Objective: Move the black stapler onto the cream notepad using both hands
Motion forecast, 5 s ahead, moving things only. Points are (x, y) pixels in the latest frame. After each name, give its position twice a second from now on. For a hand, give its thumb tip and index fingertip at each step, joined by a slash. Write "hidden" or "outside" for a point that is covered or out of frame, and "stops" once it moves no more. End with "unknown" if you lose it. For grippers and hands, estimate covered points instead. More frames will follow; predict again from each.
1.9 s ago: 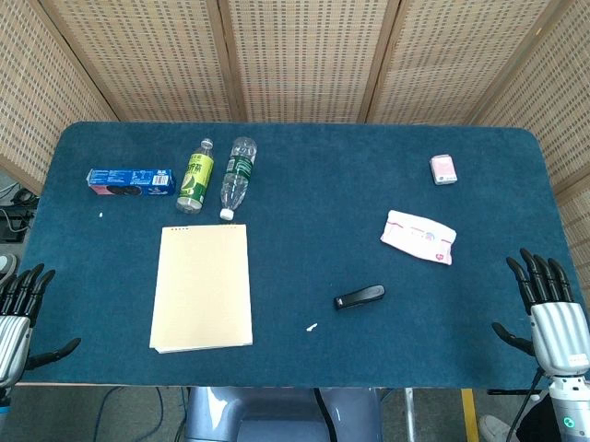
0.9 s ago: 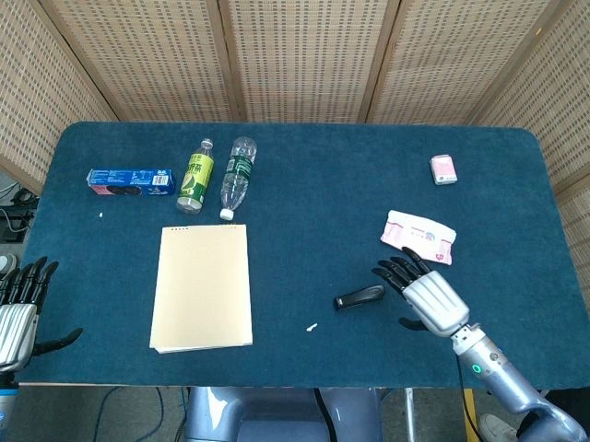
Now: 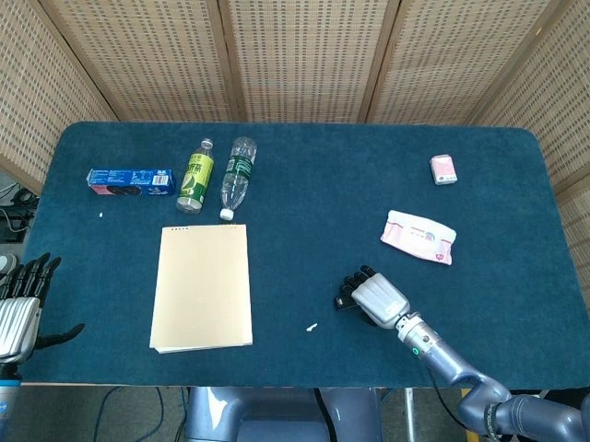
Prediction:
black stapler: (360, 296) (363, 299) (336, 301) (295, 305) (275, 313) (276, 311) stops
left robot hand: (84, 324)/(61, 258) (85, 324)/(62, 258) (84, 321)/(61, 256) (80, 317)/(55, 252) (77, 314)/(52, 250) (77, 314)/(51, 250) (79, 315)/(54, 251) (85, 317)/(62, 252) (106, 317)/(92, 250) (169, 323)/(196, 274) (237, 319)/(266, 307)
right robot hand: (361, 312)/(341, 289) (361, 310)/(347, 292) (334, 312)/(317, 299) (296, 317)/(274, 312) (277, 324)/(254, 322) (278, 323)/(253, 322) (283, 316)/(248, 313) (341, 282)/(300, 266) (431, 277)/(414, 227) (464, 308)/(465, 245) (479, 310)/(486, 245)

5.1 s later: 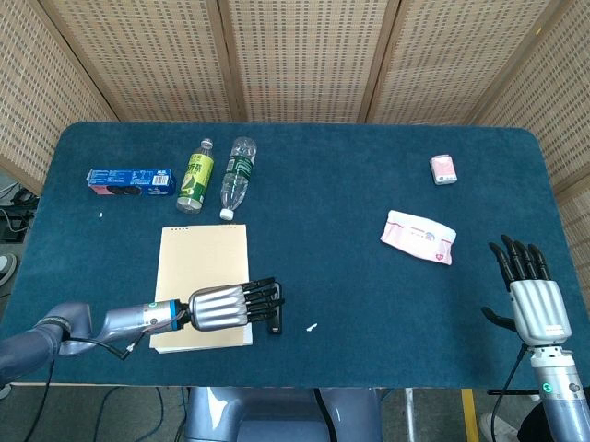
black stapler: (275, 308) (275, 308) (275, 308) (275, 308) (273, 306) (253, 296) (206, 285) (180, 286) (178, 295) (182, 294) (184, 294)
left robot hand: (251, 318)/(277, 314) (264, 316)/(289, 316) (266, 318)/(292, 319) (268, 319)/(293, 322) (266, 317)/(291, 321) (246, 307)/(272, 310) (201, 297)/(229, 299) (174, 297)/(202, 299) (174, 304)/(199, 307) (182, 309)/(222, 303) (177, 292)/(221, 264)
right robot hand: (482, 308)/(490, 243) (489, 306)/(499, 241) (490, 306)/(501, 240) (491, 305)/(503, 239) (491, 305)/(503, 240) (489, 306)/(502, 241) (486, 308)/(497, 242) stops

